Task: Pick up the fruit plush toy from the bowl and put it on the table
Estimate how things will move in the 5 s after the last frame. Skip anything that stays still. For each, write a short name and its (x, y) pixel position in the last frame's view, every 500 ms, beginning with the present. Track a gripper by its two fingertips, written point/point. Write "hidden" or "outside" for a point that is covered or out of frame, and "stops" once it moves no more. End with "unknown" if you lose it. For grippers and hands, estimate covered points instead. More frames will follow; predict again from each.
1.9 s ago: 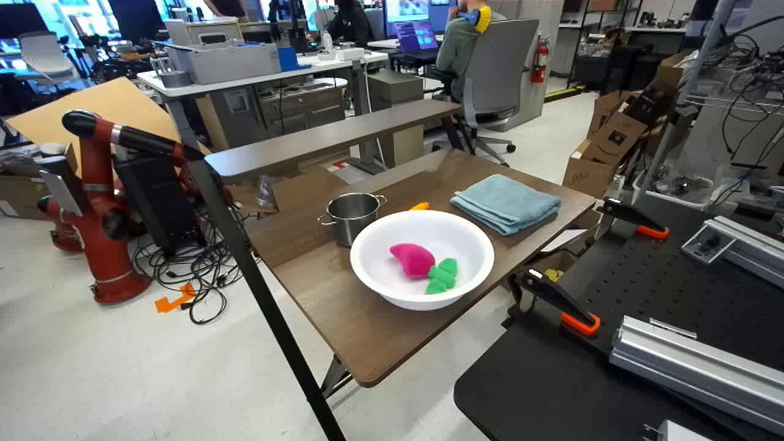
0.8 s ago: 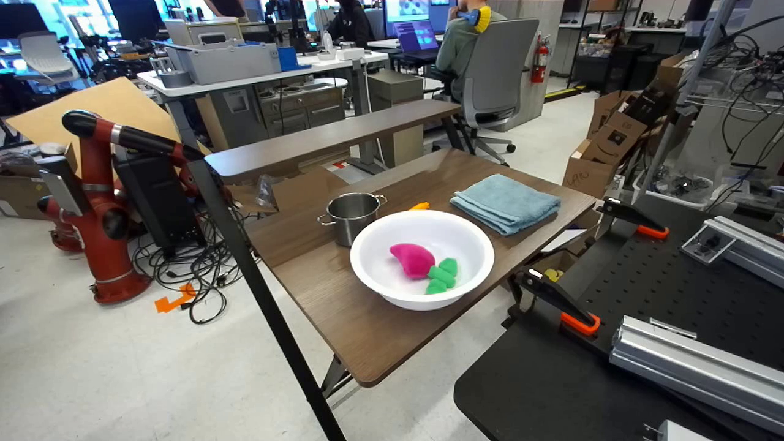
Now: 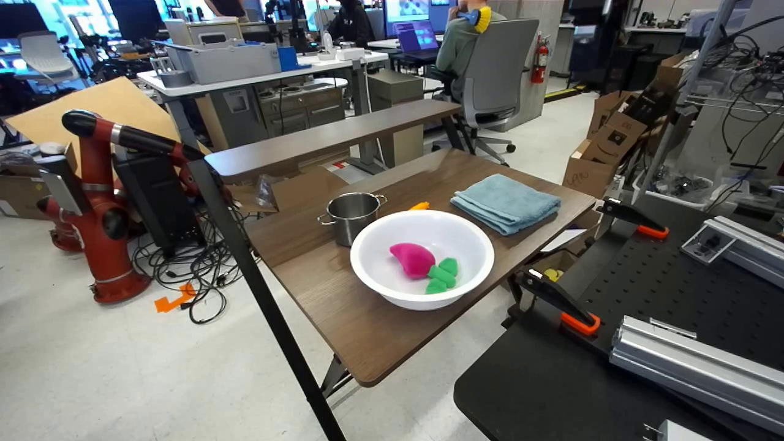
pink plush fruit with green leaves: (425, 266) (425, 266) (425, 266) (425, 266) (424, 267) (423, 270) (428, 276) (429, 274) (428, 275) (432, 276) (442, 285)
gripper: (600, 66)/(584, 69) (530, 138)/(503, 157) (488, 188)/(455, 212) (454, 213)/(418, 235) (429, 237)/(394, 262) (409, 258)/(378, 283) (398, 270)/(387, 279) (390, 272)/(390, 272) (399, 262)/(389, 271) (421, 244)/(394, 271) (439, 258)/(411, 297)

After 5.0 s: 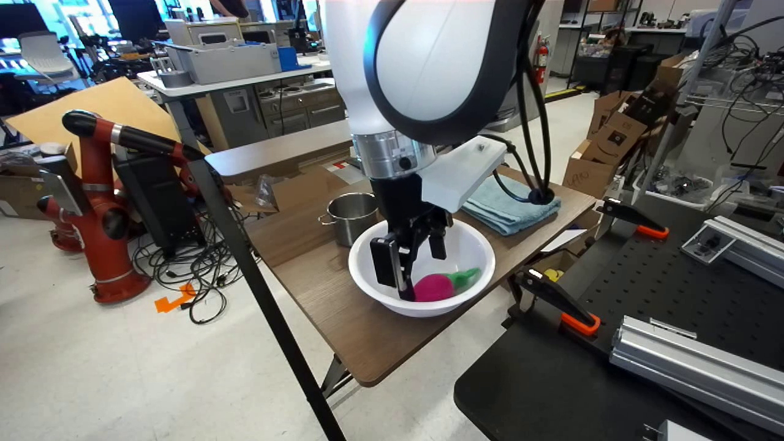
pink plush fruit with green leaves: (442, 285) (446, 287) (446, 287) (446, 271) (446, 244) (466, 188) (489, 130) (482, 134) (466, 154) (453, 168) (448, 175)
gripper: (439, 258)/(411, 297) (442, 276)/(426, 305) (436, 289)/(434, 293) (434, 288)/(434, 289) (432, 253)/(431, 255) (453, 174)/(452, 175) (486, 121)/(485, 122) (475, 128)/(475, 128) (462, 149)/(461, 149) (446, 165)/(445, 165) (443, 168)/(438, 170)

